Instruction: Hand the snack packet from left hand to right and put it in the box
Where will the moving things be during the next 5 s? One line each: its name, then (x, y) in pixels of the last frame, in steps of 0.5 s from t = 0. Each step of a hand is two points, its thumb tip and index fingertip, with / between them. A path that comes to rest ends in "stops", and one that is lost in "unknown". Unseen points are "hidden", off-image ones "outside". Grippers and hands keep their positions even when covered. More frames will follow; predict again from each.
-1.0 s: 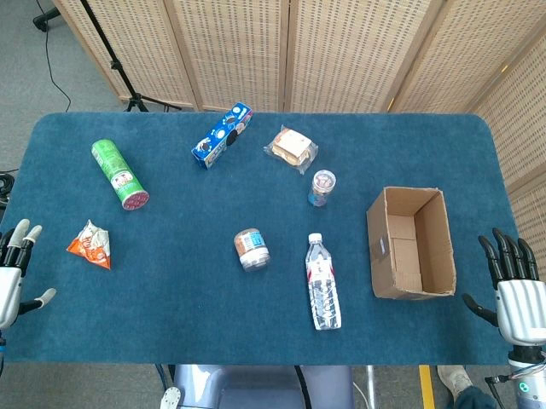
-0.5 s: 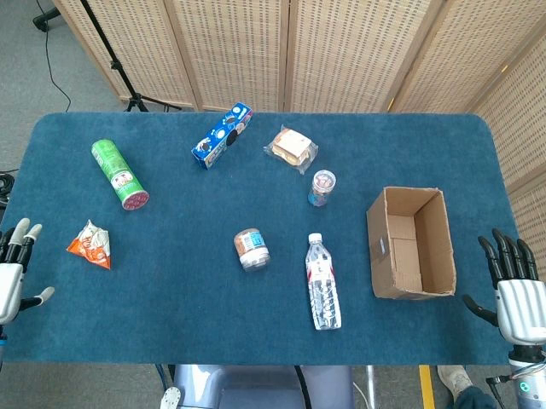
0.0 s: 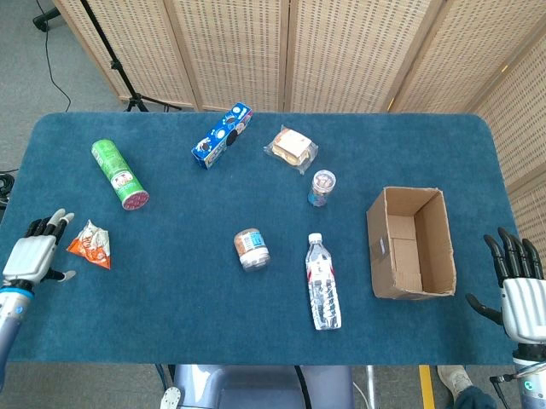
orange and white snack packet: (91, 245) (93, 246) (99, 244) (201, 276) (242, 300) (247, 305) (244, 303) (244, 303) (244, 303) (244, 303) (246, 311)
left robot hand: (73, 273)/(73, 215) (87, 262)/(96, 221) (92, 255)/(102, 225) (200, 277)/(213, 258) (247, 290)/(270, 265) (211, 281)/(233, 243) (115, 272)/(119, 214) (37, 274)/(12, 208) stops
right robot hand: (467, 296)/(486, 237) (469, 294)/(489, 234) (468, 295)/(488, 234) (473, 293)/(495, 232) (476, 292)/(499, 231) (474, 293)/(496, 232) (438, 300)/(439, 244) (380, 311)/(349, 264) (275, 316)/(257, 304) (243, 317)/(226, 301) (244, 318)/(232, 306)

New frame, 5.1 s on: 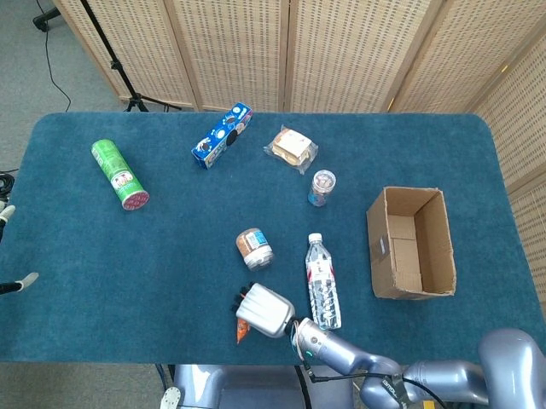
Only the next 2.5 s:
orange and white snack packet: (247, 313) (272, 267) (361, 230) (425, 224) (417, 236) (415, 245)
right robot hand: (244, 319)/(234, 308) (273, 274)/(261, 259) (365, 239)/(353, 219) (432, 233)/(420, 212) (431, 241)/(417, 206) (438, 246)/(419, 193)

